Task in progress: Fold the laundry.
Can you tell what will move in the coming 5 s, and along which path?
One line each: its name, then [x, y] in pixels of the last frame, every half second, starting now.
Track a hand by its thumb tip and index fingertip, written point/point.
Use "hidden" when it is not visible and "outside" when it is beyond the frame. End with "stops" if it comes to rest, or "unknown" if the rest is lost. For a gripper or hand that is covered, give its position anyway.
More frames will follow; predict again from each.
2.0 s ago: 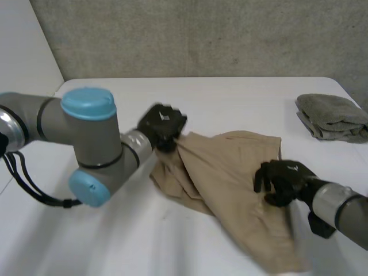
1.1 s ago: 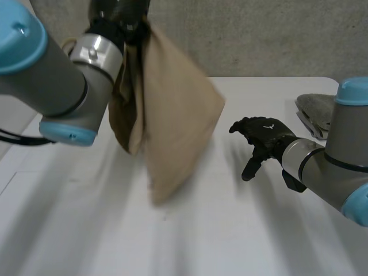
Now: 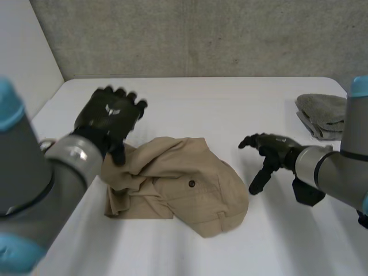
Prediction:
tan shorts: [175, 184] [168, 190] [169, 189] [168, 116] [168, 43] [127, 139] [128, 147] [126, 141] [125, 136] [129, 134] [155, 151]
left robot hand: [120, 163]/[144, 103] [148, 174]/[173, 144] [147, 161]/[164, 143] outside outside [120, 176]/[132, 140] [116, 185]/[129, 130] [113, 170]/[125, 119] [110, 155]/[122, 108] [108, 146]/[119, 102] [108, 164]/[120, 117]
right robot hand: [253, 191]/[240, 147] [227, 222]/[215, 177] [235, 229]/[223, 182] outside outside [229, 151]/[219, 119] [227, 151]/[209, 116] [216, 142]/[201, 115] [205, 133]/[194, 114] [202, 134]/[191, 119] [227, 171]/[209, 145]

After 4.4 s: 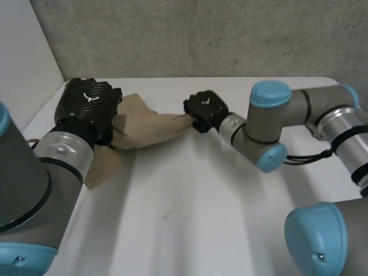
tan shorts: [124, 131] [150, 148] [176, 164] [189, 173] [190, 175] [190, 175] [188, 174] [178, 58] [171, 108] [173, 147] [175, 162]
left robot hand: [108, 143]/[119, 99] [108, 161]/[120, 114] [108, 179]/[120, 129] [113, 194]/[130, 147] [115, 189]/[128, 159] [114, 181]/[123, 160] [115, 175]/[121, 155] outside [110, 135]/[116, 115] [107, 172]/[116, 137] [106, 200]/[116, 165]
right robot hand: [197, 126]/[187, 113] [222, 164]/[206, 140] [247, 201]/[224, 167] [253, 216]/[235, 187] [257, 223]/[241, 198] [252, 236]/[232, 201] [241, 230]/[229, 198] outside [238, 144]/[221, 120] [246, 185]/[227, 160] [252, 217]/[231, 191]

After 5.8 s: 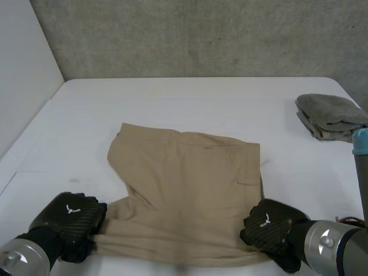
tan shorts: [179, 200] [181, 168] [185, 156] [185, 156] [194, 157] [213, 163] [209, 174] [200, 180] [200, 180] [202, 176] [205, 170]
left robot hand: [89, 252]/[102, 227] [110, 143]/[118, 125] [128, 131]/[137, 90] [121, 144]/[129, 90] [122, 157]/[128, 102] [122, 155]/[128, 99] [137, 141]/[144, 84] [162, 175]/[172, 124] [174, 170]/[194, 114] [175, 149]/[201, 87] [173, 150]/[200, 88]
right robot hand: [276, 262]/[246, 239] [253, 152]/[237, 132] [246, 126]/[235, 102] [261, 163]/[248, 125] [277, 177]/[269, 155] [267, 150]/[252, 127] [227, 149]/[203, 107] [221, 178]/[201, 134] [239, 190]/[218, 142] [245, 184]/[225, 138] [245, 178]/[228, 144]

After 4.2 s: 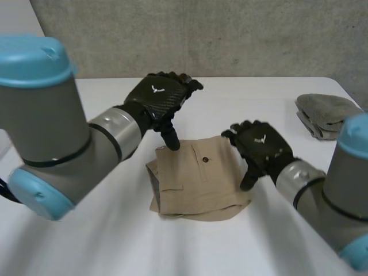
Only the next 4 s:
tan shorts: [200, 180] [203, 174] [206, 168] [209, 164] [212, 167] [213, 163] [243, 133] [312, 74] [325, 103]
left robot hand: [175, 148]/[201, 87] [174, 149]/[200, 88] [173, 150]/[200, 88] [172, 152]/[199, 89] [172, 153]/[198, 91] [171, 152]/[198, 91] [170, 152]/[196, 92] [170, 155]/[195, 96] [170, 160]/[195, 103]
right robot hand: [245, 187]/[223, 135] [245, 181]/[226, 141] [245, 175]/[229, 147] [246, 174]/[231, 153] [252, 188]/[231, 158] [252, 180]/[234, 154] [276, 133]/[264, 116] [336, 64]/[331, 47] [352, 118]/[345, 98]

